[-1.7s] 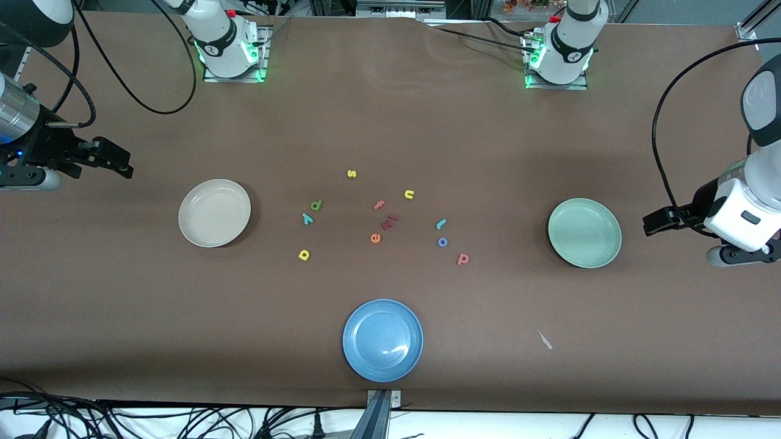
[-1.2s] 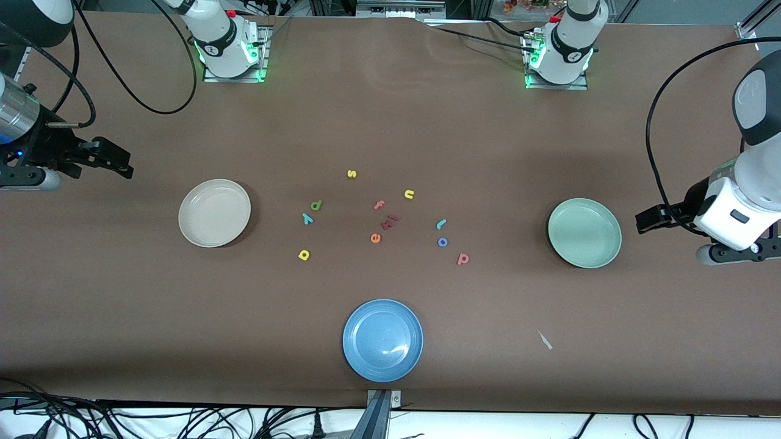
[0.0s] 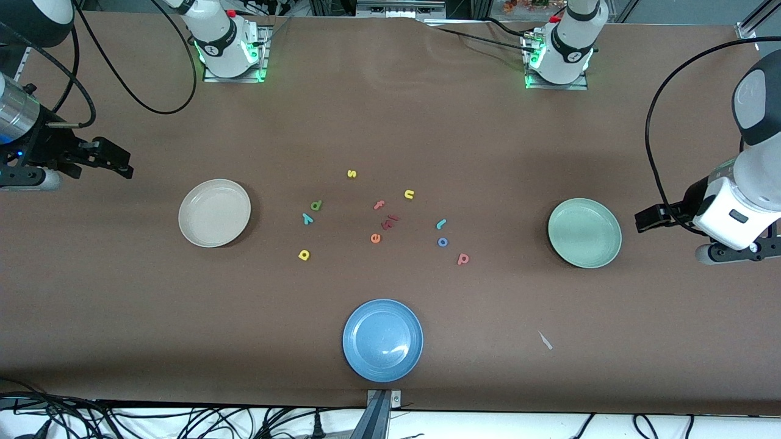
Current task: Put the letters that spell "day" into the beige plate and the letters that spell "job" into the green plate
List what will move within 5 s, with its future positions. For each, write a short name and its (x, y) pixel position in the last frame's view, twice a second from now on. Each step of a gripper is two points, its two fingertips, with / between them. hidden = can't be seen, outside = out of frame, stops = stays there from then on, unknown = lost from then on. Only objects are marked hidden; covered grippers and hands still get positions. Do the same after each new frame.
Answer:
robot's left gripper: (640, 227)/(687, 221) (640, 227)/(687, 221) (639, 225)/(686, 219) (638, 228)/(684, 221) (645, 229)/(690, 222) (647, 227)/(692, 223) (655, 227)/(701, 223) (652, 226)/(697, 223) (651, 226)/(695, 223) (660, 225)/(704, 222) (659, 225)/(702, 222)
robot's right gripper: (82, 174)/(129, 174) (82, 174)/(129, 174) (82, 174)/(129, 174) (82, 174)/(129, 174) (82, 174)/(129, 174) (82, 174)/(129, 174) (82, 174)/(129, 174) (82, 174)/(129, 174) (82, 174)/(129, 174) (101, 181)/(148, 179) (194, 209)/(235, 211)

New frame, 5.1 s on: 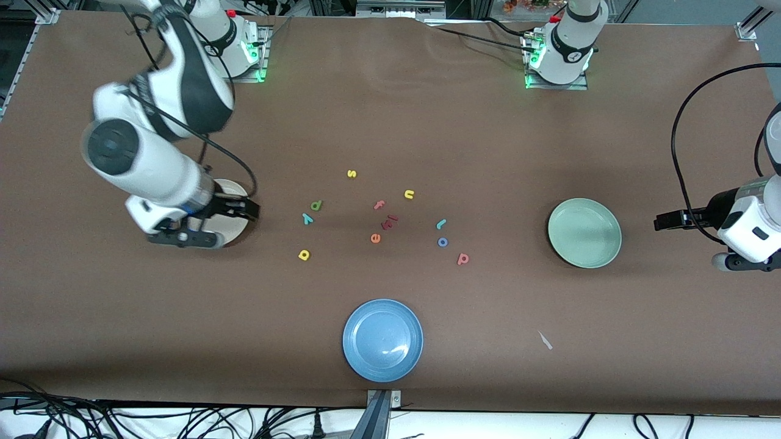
robot's left gripper: (657, 224)/(701, 222) (632, 225)/(673, 223) (629, 225)/(669, 223) (623, 224)/(663, 223) (582, 229)/(618, 222) (508, 262)/(535, 241) (467, 268)/(491, 250) (450, 254)/(470, 244) (452, 253)/(471, 245) (453, 256)/(468, 249) (454, 257)/(469, 251)
robot's right gripper: (213, 214)/(252, 217) (272, 239)/(303, 242) (285, 251)/(306, 252) (289, 254)/(309, 256) (294, 254)/(310, 255) (293, 258)/(304, 259) (257, 245)/(267, 246) (211, 211)/(222, 212) (211, 203)/(221, 204) (209, 207)/(241, 212) (242, 205)/(273, 217)

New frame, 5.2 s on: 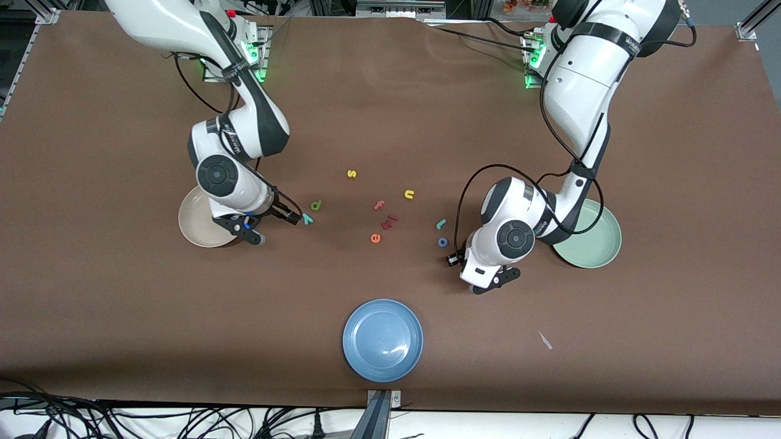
teal letter y: (306, 218) hidden hidden hidden hidden hidden hidden hidden hidden (238, 217) (238, 217)
robot's left gripper: (455, 257)/(468, 252) (457, 258)/(468, 253) (459, 261)/(473, 255) (463, 260)/(471, 256) (462, 268)/(470, 265) (514, 267)/(522, 263) (586, 244)/(594, 241) (581, 230)/(589, 228) (576, 232)/(597, 227) (542, 239)/(573, 230) (490, 245)/(520, 231)
robot's right gripper: (264, 201)/(291, 217) (288, 204)/(307, 222) (297, 208)/(313, 225) (303, 212)/(315, 224) (303, 215)/(311, 223) (242, 211)/(253, 218) (223, 205)/(237, 213) (232, 200)/(260, 215) (266, 194)/(294, 209) (297, 192)/(323, 209) (307, 199)/(326, 212)

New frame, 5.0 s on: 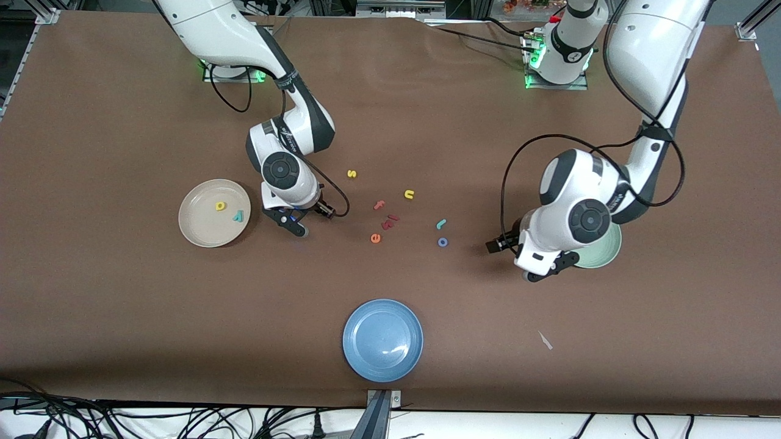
blue letter o: (442, 241) (442, 241) (442, 241) (442, 241) hidden hidden hidden hidden hidden hidden (553, 240)
robot's left gripper: (493, 243)/(523, 230) (466, 253)/(490, 233) (448, 253)/(469, 231) (441, 252)/(458, 233) (434, 252)/(449, 236) (432, 248)/(444, 235) (434, 248)/(444, 238) (436, 249)/(446, 239) (442, 250)/(447, 244) (468, 261)/(474, 255) (559, 242)/(567, 238)
robot's right gripper: (307, 199)/(326, 212) (309, 201)/(323, 211) (309, 207)/(317, 212) (257, 214)/(266, 218) (213, 216)/(222, 220) (201, 214)/(216, 220) (189, 221)/(221, 231) (156, 225)/(195, 232) (89, 203)/(134, 207) (94, 163)/(137, 167) (99, 167)/(142, 170)

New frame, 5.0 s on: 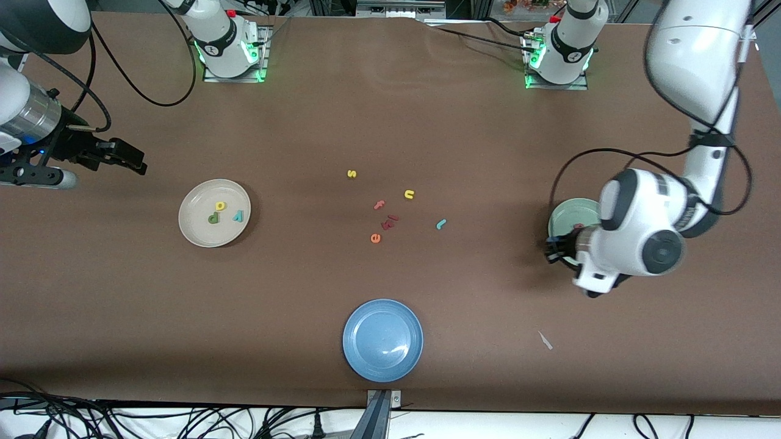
blue letter o: (553, 240) hidden hidden (572, 215) hidden (572, 215) stops
robot's left gripper: (550, 244)/(558, 239) (579, 220)/(587, 217) (570, 215)/(582, 212) (556, 224)/(583, 217) (492, 220)/(519, 214) (437, 210)/(461, 205) (435, 225)/(459, 221) (428, 230)/(451, 226) (427, 228)/(449, 225) (430, 226)/(447, 224) (433, 225)/(443, 224)

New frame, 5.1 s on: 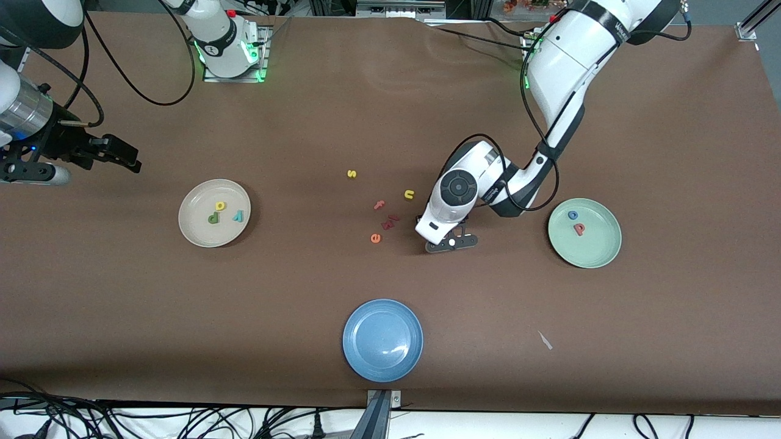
robot's left gripper: (433, 225)/(443, 223) (436, 223)/(441, 222) (438, 224)/(442, 223) (489, 239)/(493, 238) (577, 234)/(581, 233) (595, 219)/(599, 218) (592, 223)/(607, 219) (607, 251)/(644, 244) (620, 253)/(661, 247) (622, 248)/(666, 243) (622, 248)/(667, 243)

